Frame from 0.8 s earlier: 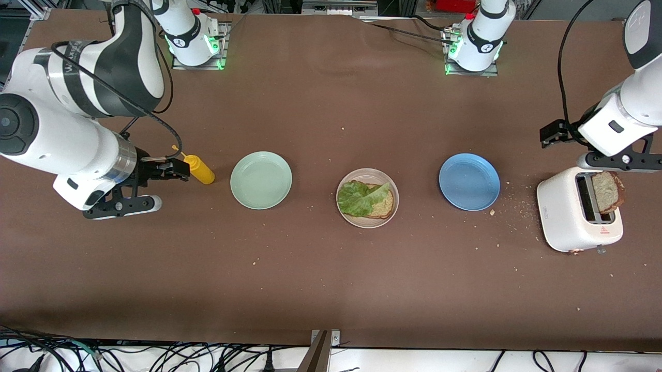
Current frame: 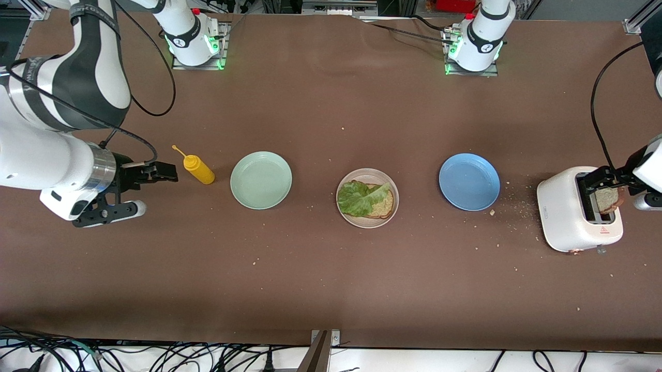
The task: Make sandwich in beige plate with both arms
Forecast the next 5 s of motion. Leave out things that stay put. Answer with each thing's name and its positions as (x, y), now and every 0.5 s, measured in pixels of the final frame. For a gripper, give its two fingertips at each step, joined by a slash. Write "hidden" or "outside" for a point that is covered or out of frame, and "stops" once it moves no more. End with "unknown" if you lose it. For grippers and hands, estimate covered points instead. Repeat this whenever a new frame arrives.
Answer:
toasted bread slice: (606, 194) (606, 194) (606, 194) (604, 193) (606, 192) (611, 181) (588, 164) (513, 159) (441, 173) (388, 191) (374, 196)
robot's left gripper: (586, 190)/(628, 191) (598, 193)/(637, 194) (597, 190)/(629, 191) (606, 191)/(614, 191) (610, 188)/(614, 188) (627, 173)/(631, 173) (607, 158)/(610, 159) (527, 156)/(530, 157) (449, 170)/(450, 171) (399, 192)/(400, 193) (387, 198)/(388, 199)
robot's right gripper: (140, 185)/(174, 178) (113, 190)/(150, 183) (109, 191)/(147, 183) (105, 191)/(143, 184) stops

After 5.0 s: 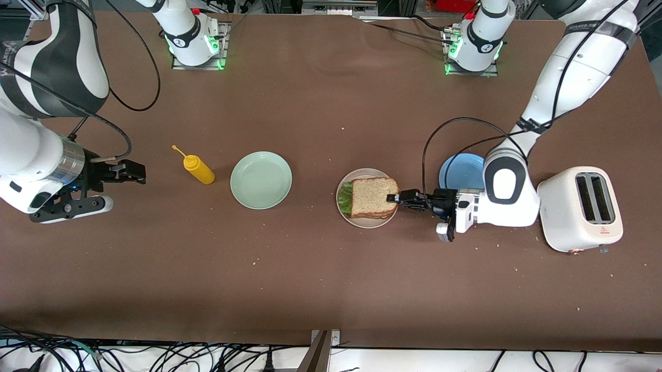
robot's left gripper: (387, 198)/(388, 199) (384, 199)/(385, 201) (389, 200)/(396, 212) (392, 198)/(403, 215) (407, 200)/(423, 218) (438, 181)/(461, 200) (476, 164)/(510, 181) (518, 149)/(561, 160) (534, 131)/(576, 139) (525, 122)/(566, 129) (525, 124)/(565, 129)

